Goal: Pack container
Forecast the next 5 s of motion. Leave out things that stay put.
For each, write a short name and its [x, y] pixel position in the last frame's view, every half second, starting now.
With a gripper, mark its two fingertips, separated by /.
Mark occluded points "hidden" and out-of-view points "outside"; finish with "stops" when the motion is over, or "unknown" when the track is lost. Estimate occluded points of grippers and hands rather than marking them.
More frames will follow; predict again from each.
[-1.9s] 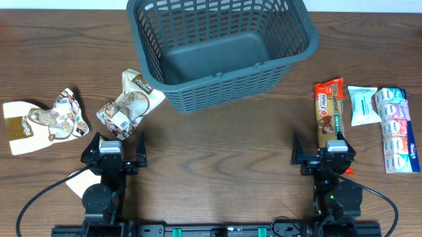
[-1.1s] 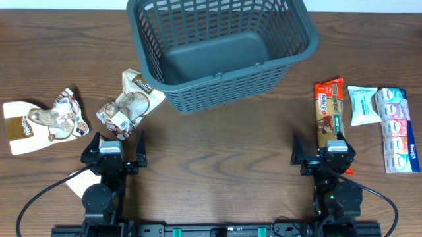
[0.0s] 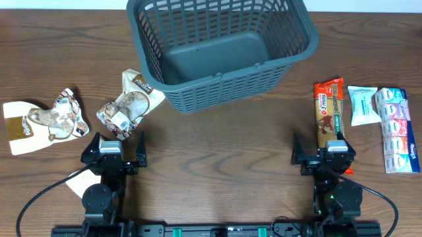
robot's left gripper: [100, 134]/[137, 133] [99, 132]/[136, 131] [95, 114]/[131, 108] [98, 64]/[139, 61] [104, 51]/[132, 53] [126, 36]/[127, 36] [163, 45]/[164, 45] [159, 55]/[160, 55] [160, 54]/[161, 54] [165, 55]/[167, 55] [150, 93]/[151, 93]
robot's right gripper: [299, 134]/[335, 133] [297, 134]/[334, 133] [303, 124]/[337, 125] [307, 99]/[346, 97] [326, 73]/[339, 71] [340, 71]/[340, 71] [330, 76]/[330, 76] [325, 77]/[325, 77] [330, 70]/[330, 70] [343, 53]/[343, 53] [331, 31]/[331, 31]

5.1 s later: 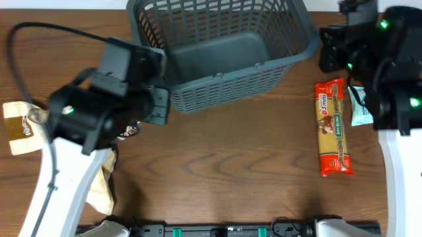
grey plastic basket: [222, 50] [222, 50] [228, 49] [229, 49] [231, 49] [231, 49] [231, 49] [231, 49] [231, 49] [231, 49] [227, 49]
robot's left gripper: [159, 99]/[160, 99] [172, 104]/[172, 105] [174, 104]/[174, 104] [159, 97]/[159, 97] [155, 95]/[156, 95] [152, 93]/[155, 93] [131, 89]/[151, 90] [123, 90]/[143, 92] stops
robot's right gripper: [321, 30]/[321, 30] [291, 35]/[291, 35] [285, 57]/[285, 57] [282, 62]/[282, 62] [273, 67]/[273, 67] [280, 52]/[283, 52] [317, 10]/[330, 7] [365, 27]/[372, 29] [332, 37]/[338, 38] [319, 29]/[327, 29] [312, 28]/[320, 28]

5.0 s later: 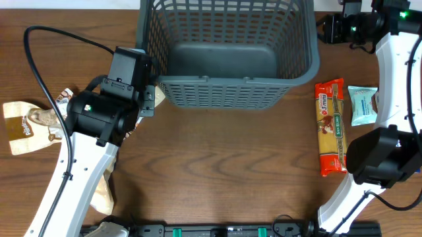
grey plastic basket: [227, 49] [220, 50] [213, 50] stops
robot's left gripper: [121, 91]/[142, 92] [122, 91]/[142, 92] [121, 91]/[142, 93] [65, 104]/[94, 94] [48, 112]/[75, 95] [59, 108]/[84, 93] [59, 101]/[84, 87] [62, 99]/[86, 85] stops
robot's right gripper: [312, 28]/[320, 28] [306, 30]/[314, 28] [302, 31]/[318, 28] [335, 41]/[361, 47] [334, 89]/[361, 97] [345, 93]/[377, 102] [336, 140]/[373, 148] [329, 117]/[367, 120] [321, 111]/[354, 108] [323, 121]/[352, 121] [322, 123]/[340, 123]

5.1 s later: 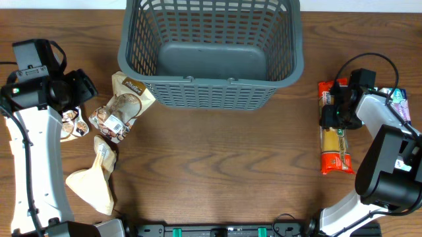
red and yellow spaghetti packet: [335, 126] [343, 87] [324, 41] [281, 14] [237, 40] [217, 57] [218, 65] [219, 72] stops
robot's left gripper: [63, 102]/[88, 87] [63, 102]/[88, 87] [64, 105]/[89, 90] [65, 109]/[90, 94] stops
robot's right gripper: [323, 122]/[339, 123] [328, 112]/[331, 112] outside outside [206, 49]/[207, 46] [214, 62]/[219, 48] [255, 13]/outside [360, 53]/[390, 46] [355, 81]/[380, 77] [367, 90]/[393, 91] [355, 98]/[378, 99]

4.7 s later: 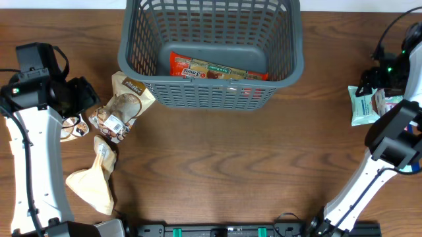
small mint-green wipes packet: [363, 105] [363, 105] [363, 105] [363, 105] [362, 105] [355, 70] [319, 23] [273, 43] [228, 80] [210, 95] [210, 95]
robot's right gripper: [360, 95]/[384, 96] [353, 100]/[375, 101] [352, 96]/[375, 98] [350, 97]/[374, 99] [352, 102]/[364, 103] [343, 70]/[348, 70] outside [227, 49]/[228, 45] [223, 69]/[229, 47] [360, 15]/outside [419, 74]/outside

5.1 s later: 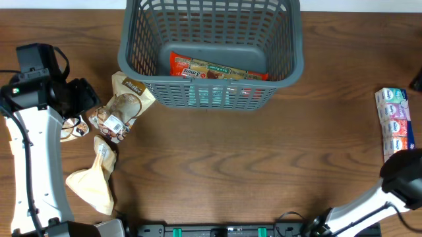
multicoloured tissue multipack: [398, 130] [398, 130] [397, 130] [397, 130] [395, 126] [377, 109] [323, 59] [278, 36] [246, 52] [215, 67] [215, 66]
robot's left gripper: [66, 113]/[91, 98] [66, 112]/[91, 97] [65, 109]/[90, 94] [65, 109]/[90, 94] [65, 109]/[90, 94] [65, 110]/[90, 95] [66, 112]/[91, 98] [67, 115]/[92, 101] [67, 116]/[92, 101] [68, 118]/[93, 103] [65, 124]/[95, 115]
robot's right gripper: [417, 86]/outside [404, 112]/outside [382, 122]/[406, 126] [386, 123]/[412, 128] [399, 124]/[410, 127] [371, 98]/[380, 100] [348, 3]/outside [237, 32]/[240, 16] [211, 54]/[211, 42] [210, 69]/[212, 36] outside

